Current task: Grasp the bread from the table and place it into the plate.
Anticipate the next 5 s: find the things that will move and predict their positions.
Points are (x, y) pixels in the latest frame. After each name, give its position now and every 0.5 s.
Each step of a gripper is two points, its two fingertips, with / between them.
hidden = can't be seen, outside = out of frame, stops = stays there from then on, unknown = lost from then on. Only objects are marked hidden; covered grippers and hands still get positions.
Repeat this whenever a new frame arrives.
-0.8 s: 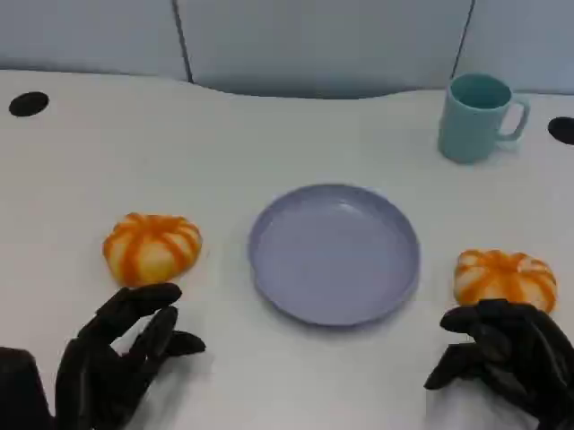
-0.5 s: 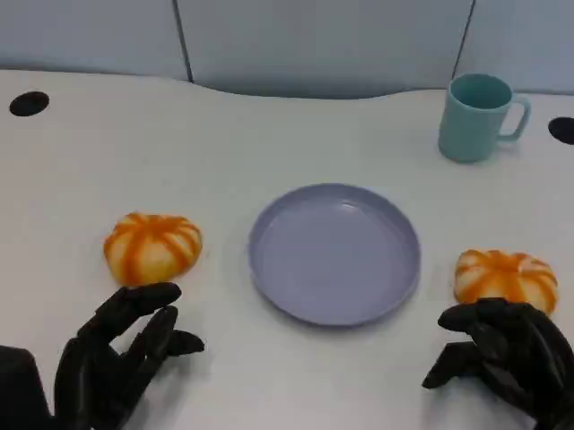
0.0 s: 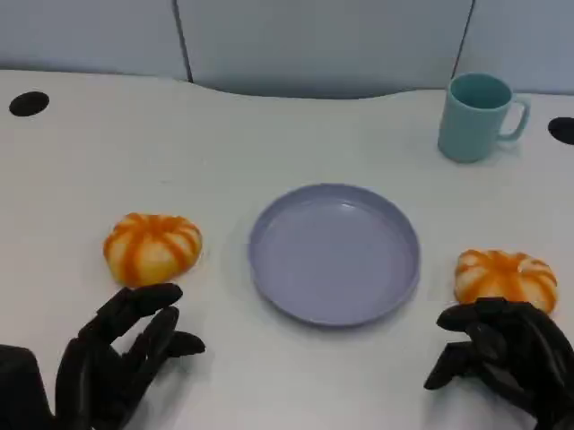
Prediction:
orange-striped bread bun: (152, 249) (152, 249) (152, 249) (152, 249) (152, 249) (152, 249) (154, 250) (154, 251) (154, 252) (154, 254) (191, 223)
left gripper: (203, 346)/(179, 290) (196, 337)/(186, 263) (188, 329)/(193, 235) (181, 309)/(191, 205) (173, 283)/(181, 180) (171, 282)/(175, 194) (174, 291)/(180, 216) (176, 289)/(182, 223) (177, 284)/(181, 227) (178, 279)/(181, 231) (212, 252)/(218, 205)
right gripper: (427, 386)/(439, 321) (427, 386)/(439, 321) (427, 387)/(439, 321) (426, 388)/(438, 322) (425, 388)/(437, 322) (427, 390)/(439, 323) (433, 396)/(446, 328) (435, 400)/(450, 333) (437, 403)/(452, 337) stops

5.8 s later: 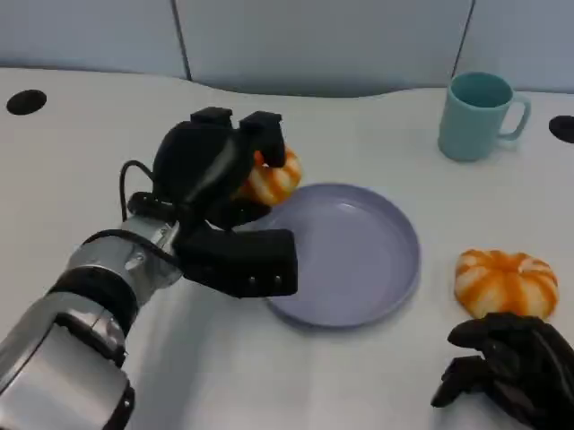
orange-striped bread bun: (249, 174) (302, 197) (324, 222) (330, 240) (337, 256) (346, 271) stops
left gripper: (268, 209)/(278, 164) (314, 233)/(330, 192) (333, 256)/(351, 218) (336, 271)/(362, 227) (336, 270)/(371, 209) (337, 249)/(367, 174) (318, 216)/(340, 137) (271, 194)/(276, 126) (240, 226)/(221, 171) (225, 309)/(209, 245) (219, 353)/(202, 287)
right gripper: (434, 403)/(451, 337) (427, 404)/(444, 337) (422, 403)/(438, 337) (419, 404)/(434, 337) (418, 404)/(434, 336) (420, 402)/(435, 335) (423, 399)/(438, 333) (426, 398)/(441, 331) stops

